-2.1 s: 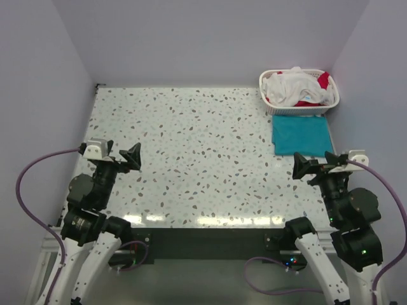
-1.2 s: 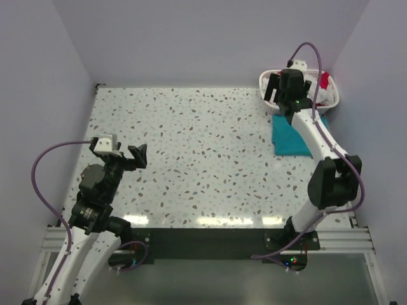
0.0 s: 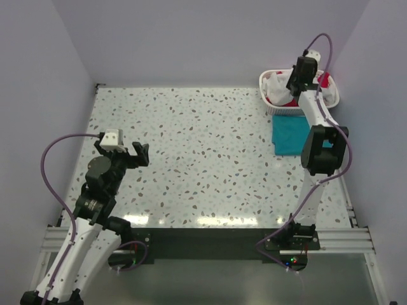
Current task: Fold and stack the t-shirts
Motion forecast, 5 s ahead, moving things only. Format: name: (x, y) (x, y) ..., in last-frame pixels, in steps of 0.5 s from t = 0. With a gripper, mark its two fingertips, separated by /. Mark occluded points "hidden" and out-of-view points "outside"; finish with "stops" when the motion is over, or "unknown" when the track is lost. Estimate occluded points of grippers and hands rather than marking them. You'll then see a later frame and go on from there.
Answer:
white t-shirt: (295, 87) (267, 86) (216, 122) (200, 160) (207, 167) (207, 167) (207, 167) (207, 167) (205, 166) (202, 163) (198, 156)
robot's left gripper: (124, 143)/(148, 144) (122, 143)/(146, 144) (121, 142)/(145, 144) (121, 144)/(145, 143) (134, 165)/(154, 158) (123, 172)/(140, 158) (129, 176)/(141, 160) (132, 170)/(140, 157) (134, 166)/(136, 163) (128, 152)/(128, 152) (127, 139)/(127, 139)
robot's right gripper: (294, 83)/(294, 83) (254, 54)/(254, 54) (200, 56)/(200, 56) (240, 138)/(251, 134) (233, 162)/(245, 160) (230, 172)/(240, 171) (229, 174)/(240, 173) (228, 173)/(238, 173) (228, 173)/(238, 172) (229, 163)/(239, 164) (236, 153)/(248, 153)

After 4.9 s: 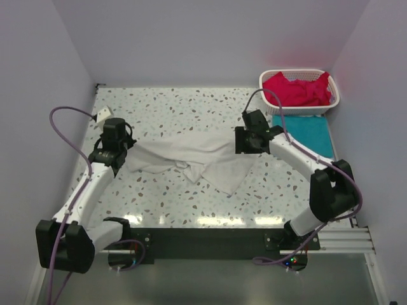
white t-shirt: (198, 156) (198, 156) (198, 156) (198, 156) (198, 156) (198, 156) (188, 150) (186, 116) (195, 113) (198, 157) (197, 178)
robot's left gripper: (127, 138)/(127, 138) (129, 145)/(129, 145) (127, 145)/(127, 145) (127, 146)/(127, 146) (126, 146)/(126, 146) (125, 146)/(125, 146) (126, 135)/(126, 135) (110, 57)/(110, 57) (56, 78)/(56, 78) (90, 87)/(90, 87) (140, 123)/(140, 123)
robot's right gripper: (237, 152)/(248, 152) (241, 176)/(250, 177) (234, 188)/(242, 188) (233, 188)/(241, 189) (232, 188)/(241, 188) (234, 188)/(236, 189) (244, 172)/(244, 172) (267, 74)/(267, 74) (329, 80)/(329, 80) (318, 86)/(318, 86) (253, 119)/(253, 119)

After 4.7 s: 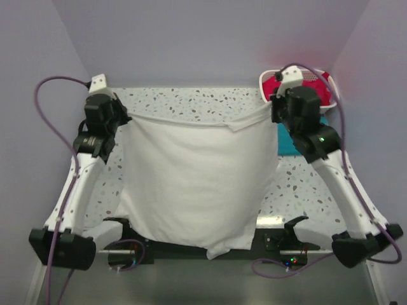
white t-shirt: (197, 179) (198, 176) (199, 166) (199, 165) (199, 168) (199, 171) stops
robot's left gripper: (125, 108)/(125, 108) (145, 127)/(145, 127) (141, 110)/(141, 110) (144, 115)/(144, 115) (138, 119)/(138, 119) (137, 135)/(137, 135) (136, 141)/(136, 141) (135, 141)/(135, 141) (135, 149)/(135, 149) (123, 141)/(136, 134) (138, 140)/(141, 138)
robot's right gripper: (275, 102)/(275, 102) (251, 122)/(251, 122) (253, 101)/(253, 101) (250, 110)/(250, 110) (258, 119)/(258, 119) (259, 146)/(259, 146) (257, 159)/(257, 159) (259, 158)/(259, 158) (261, 158)/(262, 158) (256, 142)/(264, 144) (249, 134)/(254, 137)

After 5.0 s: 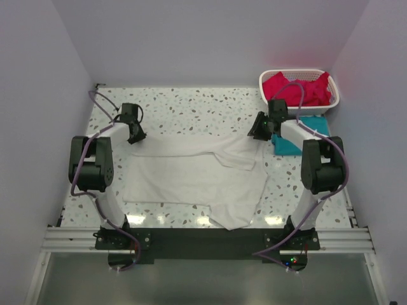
white t-shirt: (199, 173) (199, 171) (199, 170) (200, 160) (197, 150) stops
robot's left gripper: (138, 140)/(141, 138) (139, 137)/(141, 136) (139, 136)/(142, 134) (138, 130)/(143, 128) (131, 125)/(145, 118) (116, 161)/(134, 149) (120, 180)/(133, 170) (127, 177)/(128, 176) (127, 177)/(127, 177) stops
robot's right gripper: (249, 134)/(254, 137) (260, 136)/(263, 139) (257, 135)/(260, 137) (250, 127)/(253, 128) (247, 117)/(255, 120) (246, 145)/(258, 147) (248, 164)/(260, 165) (250, 166)/(261, 168) (252, 178)/(261, 180) (250, 175)/(256, 177) (253, 178)/(253, 178)

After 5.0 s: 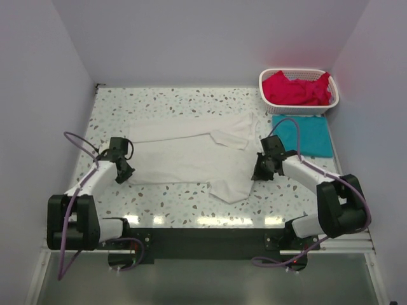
white t-shirt: (195, 153) (195, 147) (194, 141) (194, 140) stops
robot's left gripper: (125, 178)/(125, 178) (124, 162)/(124, 162) (123, 157)/(123, 157) (124, 151)/(124, 151) (125, 153)/(125, 152) (110, 146)/(126, 134) (117, 160)/(138, 151) (116, 164)/(138, 156) (117, 164)/(138, 156) (118, 165)/(139, 158) (122, 163)/(142, 156)
robot's right gripper: (253, 178)/(253, 178) (252, 156)/(252, 156) (248, 142)/(248, 142) (249, 140)/(249, 140) (249, 141)/(249, 141) (245, 136)/(255, 137) (222, 168)/(231, 162) (223, 162)/(227, 159) (225, 130)/(225, 130) (227, 117)/(234, 112) (238, 130)/(245, 128)

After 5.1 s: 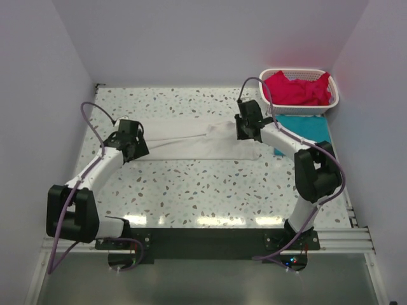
white t-shirt: (192, 138) (192, 138) (192, 138) (192, 138) (191, 137) (191, 137) (191, 137) (191, 142) (188, 149) stops
robot's left gripper: (125, 158)/(142, 152) (122, 158)/(137, 149) (126, 154)/(136, 147) (129, 149)/(131, 148) (127, 138)/(128, 138) (113, 140)/(126, 129) (128, 147)/(134, 143) (125, 163)/(132, 158) (122, 151)/(139, 142) (127, 153)/(144, 146) (127, 153)/(144, 146)
robot's right gripper: (240, 135)/(244, 135) (246, 150)/(246, 150) (245, 150)/(245, 150) (245, 150)/(245, 150) (245, 150)/(245, 150) (243, 150)/(247, 150) (246, 151)/(249, 152) (254, 152)/(257, 153) (228, 123)/(232, 124) (219, 123)/(222, 125) (211, 127)/(211, 127)

